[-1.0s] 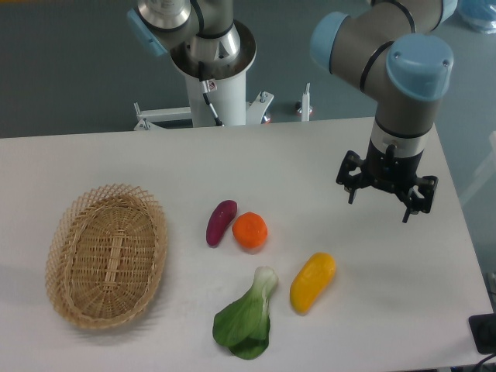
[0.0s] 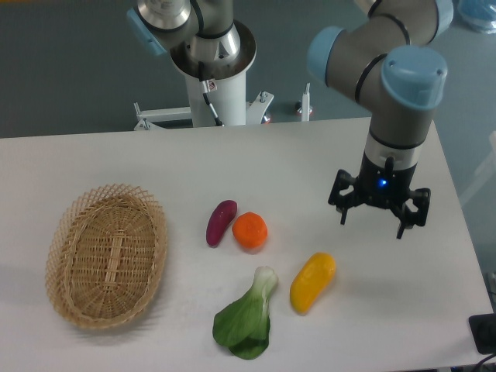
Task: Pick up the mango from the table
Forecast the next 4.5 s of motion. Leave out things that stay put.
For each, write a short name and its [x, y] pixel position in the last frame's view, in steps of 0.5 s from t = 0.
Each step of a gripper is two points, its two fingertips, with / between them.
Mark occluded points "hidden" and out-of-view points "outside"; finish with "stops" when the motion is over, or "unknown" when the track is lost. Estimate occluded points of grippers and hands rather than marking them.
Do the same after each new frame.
yellow mango: [312, 283] [312, 283] [312, 283] [312, 283] [312, 283] [311, 284] [317, 281] [319, 277] [308, 266] [296, 256]
gripper: [385, 232]/[336, 219] [374, 261]/[325, 249] [353, 278]/[309, 264] [338, 275]/[297, 262] [326, 272]/[289, 256] [325, 276]/[296, 263] [325, 275]/[303, 265] [334, 270]/[309, 261] [312, 255]/[283, 248] [305, 244]/[275, 238]

